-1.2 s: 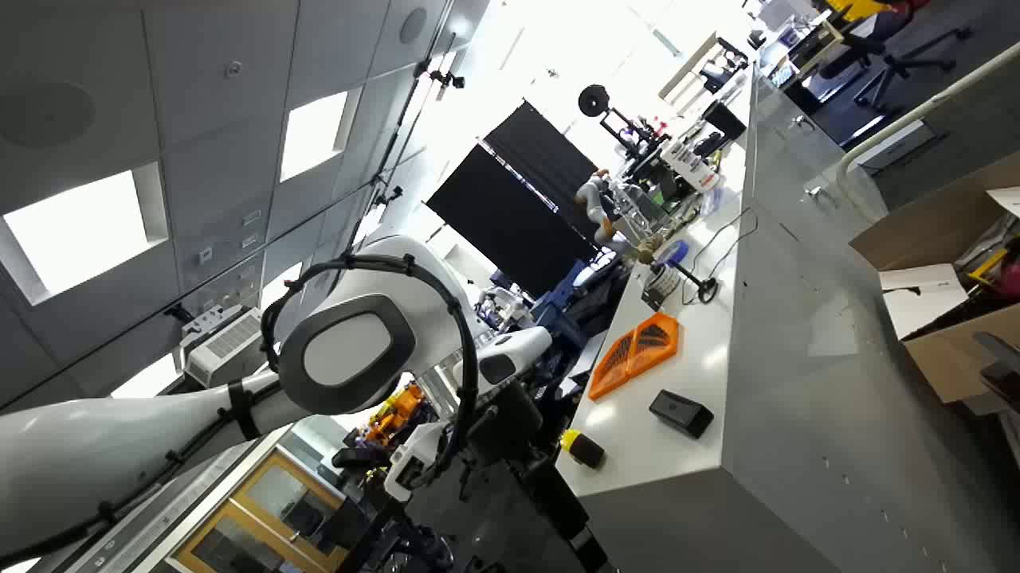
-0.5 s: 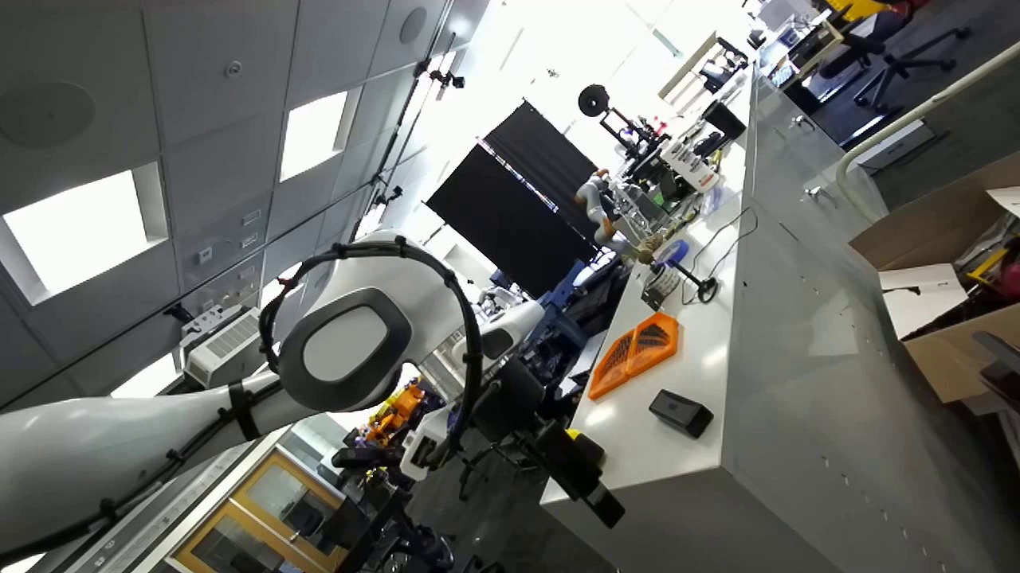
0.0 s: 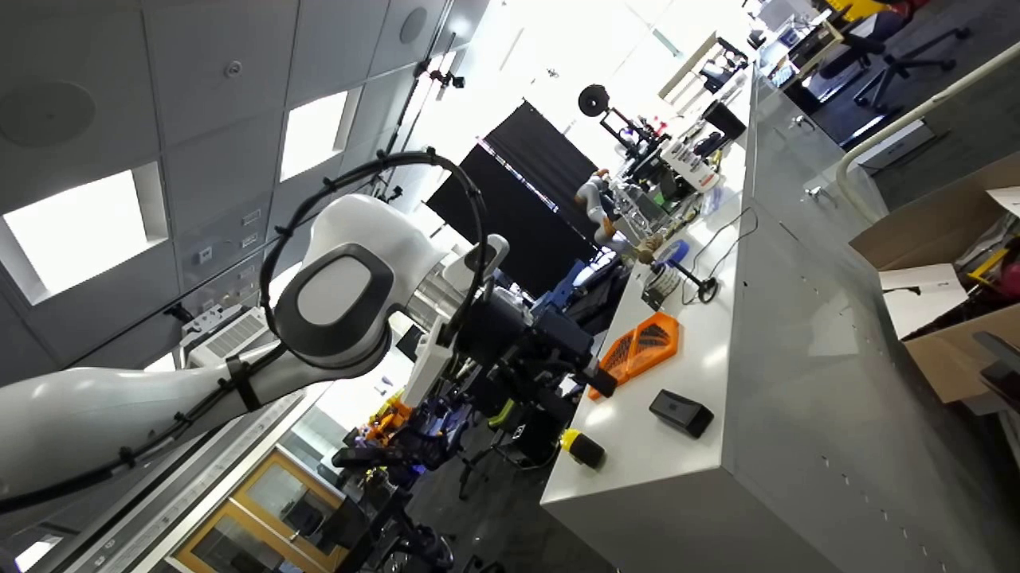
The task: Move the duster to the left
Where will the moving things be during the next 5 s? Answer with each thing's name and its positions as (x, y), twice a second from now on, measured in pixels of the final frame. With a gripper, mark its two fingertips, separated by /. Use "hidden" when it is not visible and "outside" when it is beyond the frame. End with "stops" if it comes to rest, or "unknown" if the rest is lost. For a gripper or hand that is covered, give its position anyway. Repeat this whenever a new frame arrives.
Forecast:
black rectangular duster: (681, 414) (681, 414) (681, 414) (681, 414) (681, 414) (681, 414) (681, 414) (680, 413) (667, 405) (630, 386) (614, 396)
gripper: (612, 390)/(571, 416) (618, 366)/(575, 403) (630, 343)/(588, 384) (650, 362)/(608, 405) (656, 358)/(625, 402) (677, 360)/(653, 405) (680, 381)/(655, 423) (681, 397)/(663, 424) (676, 387)/(658, 409) (641, 368)/(621, 383) (628, 386)/(609, 390)

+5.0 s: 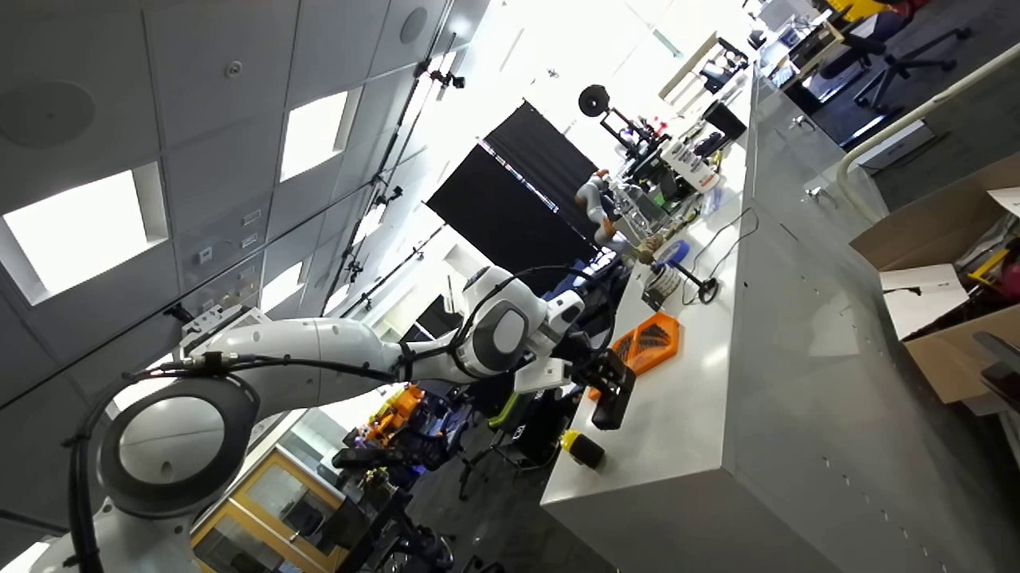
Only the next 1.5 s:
black rectangular duster: (614, 396) (626, 397) (646, 400) (658, 403)
gripper: (628, 386)/(609, 390) (641, 389)/(625, 385) (654, 390)/(636, 383) (653, 389)/(628, 379)

